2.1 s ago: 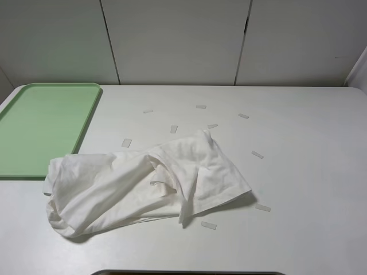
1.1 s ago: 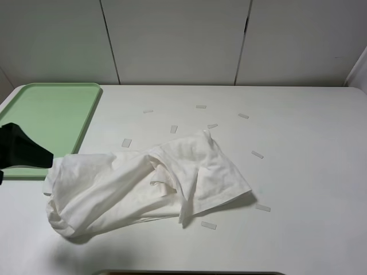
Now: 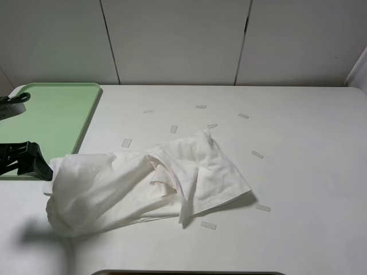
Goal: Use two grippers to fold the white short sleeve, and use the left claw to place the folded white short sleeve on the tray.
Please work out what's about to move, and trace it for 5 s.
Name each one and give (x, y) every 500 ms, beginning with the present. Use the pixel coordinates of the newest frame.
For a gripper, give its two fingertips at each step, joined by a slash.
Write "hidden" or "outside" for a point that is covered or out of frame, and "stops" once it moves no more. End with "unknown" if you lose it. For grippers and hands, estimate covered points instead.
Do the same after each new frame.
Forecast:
white short-sleeve shirt: (146, 184) (146, 184) (145, 184) (127, 182) (110, 179) (94, 177) (112, 178) (129, 178) (147, 179) (149, 179) (158, 179)
left gripper: (51, 176)/(0, 196) (69, 182)/(22, 196) (84, 187)/(42, 197) (67, 178)/(38, 186) (50, 170)/(34, 175) (35, 162)/(32, 164) (77, 164)/(74, 166) (118, 165)/(115, 167) (160, 167)/(157, 169) (163, 183)/(159, 184) (200, 183)/(191, 190)

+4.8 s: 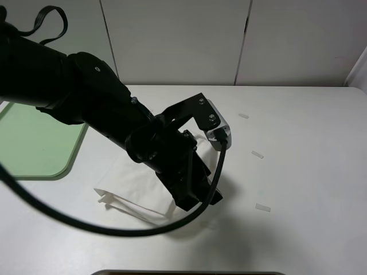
white short-sleeve shirt: (157, 179) (159, 179) (159, 178) (159, 177) (159, 177) (159, 177) (159, 177) (160, 177) (153, 177) (106, 151) (65, 135)
left gripper: (193, 203)/(187, 207) (207, 162)/(195, 170) (160, 122)/(140, 127) (130, 117)/(108, 120) (124, 124)/(96, 126) (131, 133)/(99, 137) (146, 144)/(115, 151) (162, 146)/(131, 156) (148, 154)/(142, 157) (103, 130)/(99, 132) (62, 117)/(59, 119)

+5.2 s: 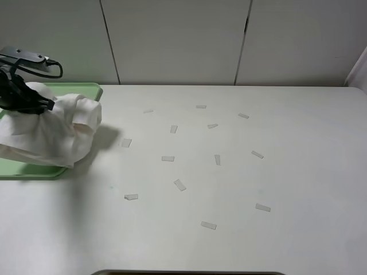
white short-sleeve shirt: (46, 127) (35, 128) (32, 131) (30, 133) stops
left gripper: (43, 111)/(40, 113) (28, 111)/(25, 113) (32, 113)/(24, 115) (41, 104)/(29, 107) (49, 89)/(35, 93) (19, 52)/(0, 56) outside outside outside outside outside

